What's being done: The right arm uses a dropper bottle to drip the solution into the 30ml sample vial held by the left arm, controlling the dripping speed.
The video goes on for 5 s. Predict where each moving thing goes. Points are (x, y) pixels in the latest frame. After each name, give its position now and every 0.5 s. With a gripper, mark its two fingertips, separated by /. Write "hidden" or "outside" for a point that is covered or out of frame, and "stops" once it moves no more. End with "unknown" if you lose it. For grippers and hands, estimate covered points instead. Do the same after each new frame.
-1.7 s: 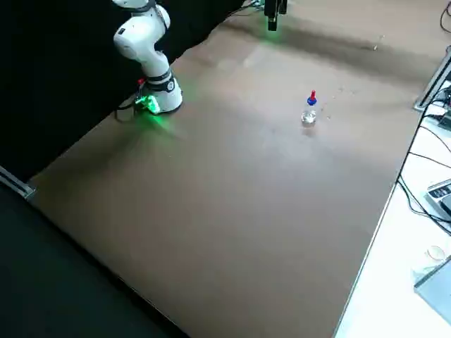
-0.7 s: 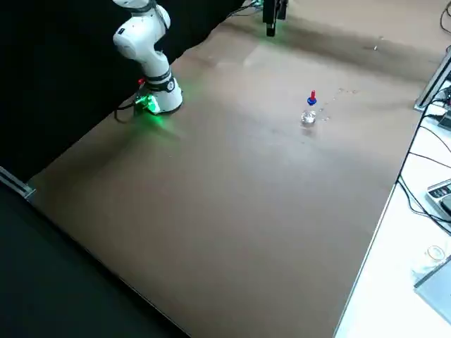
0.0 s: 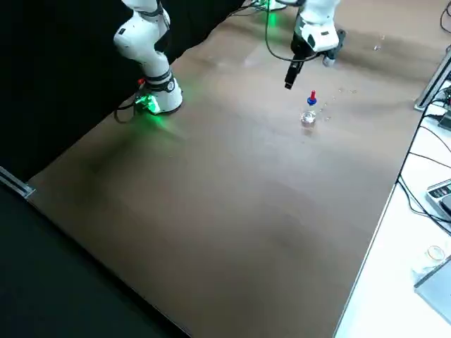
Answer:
left gripper: (288, 89)/(297, 72) (300, 92)/(307, 79) (312, 96)/(317, 86) (312, 98)/(316, 89) (311, 99)/(315, 92) stops
right gripper: outside outside (378, 20)/(397, 25) (377, 29)/(395, 35) (375, 41)/(393, 46) (375, 43)/(394, 47) (375, 44)/(393, 47) (375, 45)/(391, 48) (376, 46)/(389, 48) stops

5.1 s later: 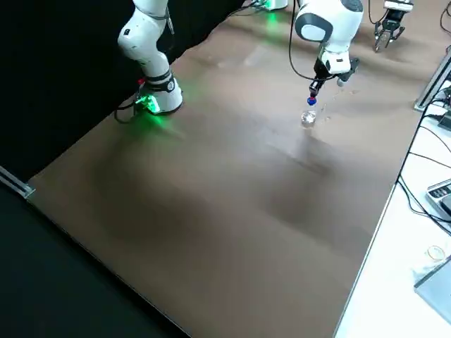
glass dropper with red bulb: (311, 103) (311, 103) (312, 100) (312, 97) (313, 95) (313, 91) (314, 84) (317, 77) (320, 68) (325, 58) (330, 47)
small clear sample vial: (379, 43) (380, 43) (381, 43) (381, 41) (378, 37) (366, 39) (353, 43) (343, 46) (337, 47) stops
left gripper: (312, 96)/(314, 94) (312, 96)/(314, 94) (313, 93)/(314, 90) (313, 90)/(314, 87) (313, 88)/(315, 85) (314, 84)/(315, 81) (315, 77)/(316, 74) (318, 69)/(319, 67) (321, 61)/(322, 58) (326, 50)/(327, 48) (330, 40)/(331, 37)
right gripper: (375, 45)/(386, 48) (374, 46)/(385, 48) (375, 46)/(384, 49) (376, 45)/(383, 48) (372, 43)/(380, 45) (360, 44)/(369, 47) (348, 48)/(356, 50) (337, 52)/(346, 54) (331, 54)/(340, 56) stops

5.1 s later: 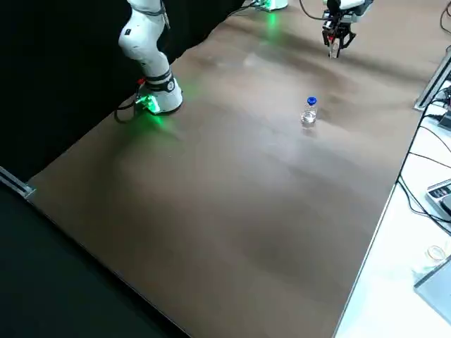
glass dropper with red bulb: (331, 44) (332, 38) (332, 32) (333, 28) (334, 29) (335, 30) (335, 32) (335, 35) (335, 37) stops
left gripper: (331, 37)/(333, 35) (332, 31)/(333, 28) (332, 25)/(334, 22) (333, 21)/(334, 19) (334, 22)/(336, 19) (335, 23)/(337, 20) (336, 25)/(337, 22) (336, 28)/(337, 26) (335, 30)/(337, 28) stops

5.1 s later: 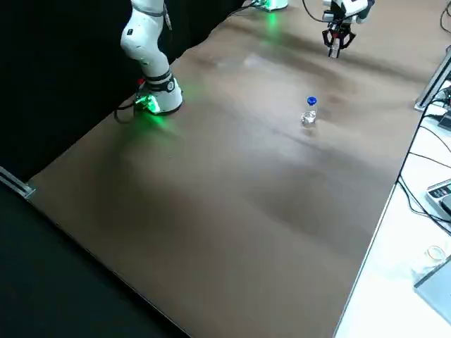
glass dropper with red bulb: (334, 41) (335, 39) (335, 36) (336, 36) (336, 44) (326, 60) (317, 73) (317, 78) (318, 83) stops
small clear sample vial: (335, 49) (336, 48) (338, 48) (342, 47) (357, 45) (367, 42) (375, 40) (377, 40) (380, 40) stops
left gripper: (335, 34)/(336, 32) (335, 32)/(337, 29) (336, 29)/(337, 27) (336, 29)/(338, 26) (336, 37)/(338, 34) (326, 53)/(328, 50) (318, 66)/(319, 63) (318, 71)/(320, 68) (319, 76)/(320, 73) stops
right gripper: (329, 56)/(338, 57) (331, 55)/(340, 57) (333, 55)/(341, 57) (337, 54)/(345, 56) (352, 51)/(360, 53) (361, 48)/(369, 50) (368, 46)/(376, 48) (371, 45)/(379, 48) (373, 45)/(381, 47) (374, 43)/(384, 46) (373, 41)/(388, 46)

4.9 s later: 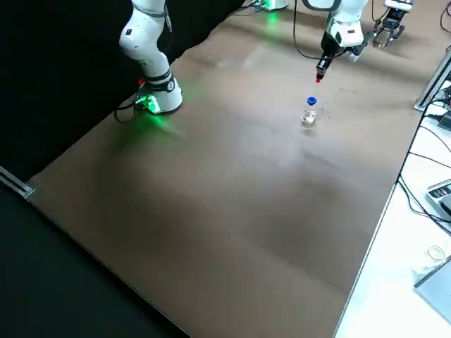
glass dropper with red bulb: (317, 86) (316, 85) (317, 85) (316, 85) (315, 85) (315, 86) (314, 87) (314, 88) (314, 90) (313, 93) (312, 98)
left gripper: (319, 79)/(320, 76) (319, 78)/(320, 75) (319, 78)/(320, 75) (318, 78)/(319, 75) (317, 78)/(318, 75) (316, 79)/(318, 76) (316, 80)/(317, 77) (316, 81)/(317, 78) (316, 83)/(317, 81) (315, 86)/(317, 83) (314, 89)/(317, 85)
right gripper: (373, 42)/(386, 46) (374, 38)/(392, 43) (387, 16)/(405, 21) outside outside outside outside outside outside outside outside

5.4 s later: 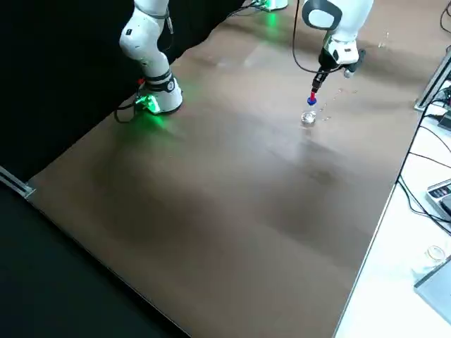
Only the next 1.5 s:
left gripper: (314, 92)/(316, 87) (317, 89)/(321, 81) (304, 65)/(311, 53) (295, 50)/(304, 35)

